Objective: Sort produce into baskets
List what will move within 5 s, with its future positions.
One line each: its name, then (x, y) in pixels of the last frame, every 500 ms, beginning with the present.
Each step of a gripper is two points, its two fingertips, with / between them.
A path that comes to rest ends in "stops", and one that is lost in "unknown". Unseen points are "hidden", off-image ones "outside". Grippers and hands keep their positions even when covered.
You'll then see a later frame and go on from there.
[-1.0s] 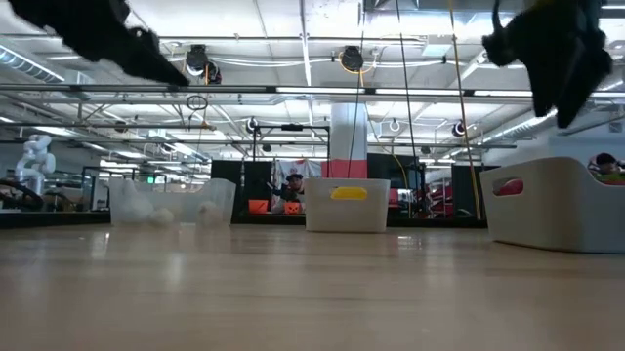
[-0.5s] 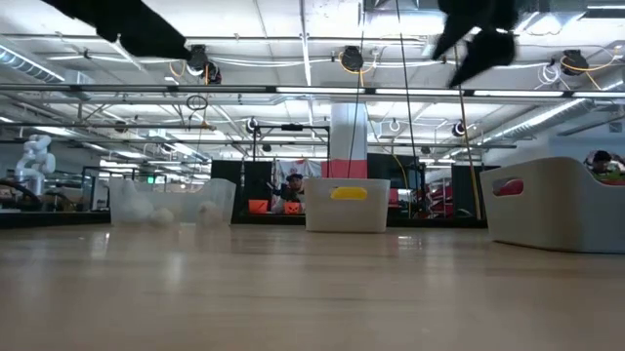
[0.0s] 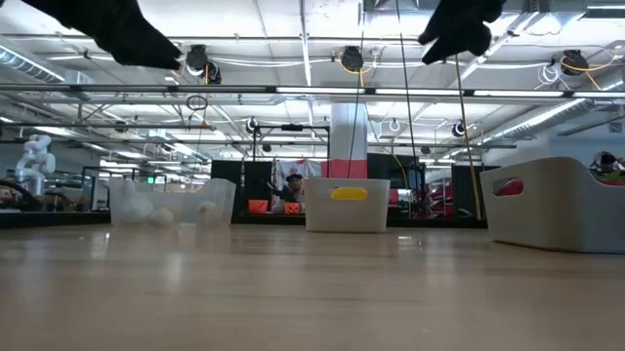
robot's left gripper: (182, 68)/(182, 56) (176, 51)/(178, 39) (183, 64)/(183, 62) (182, 92)/(182, 92) (170, 89)/(170, 89) (165, 100)/(165, 99) stops
robot's right gripper: (417, 44)/(421, 64) (436, 55)/(436, 56) (438, 68)/(438, 68) (453, 125)/(453, 125) (469, 143)/(469, 143) (478, 144)/(478, 144) stops

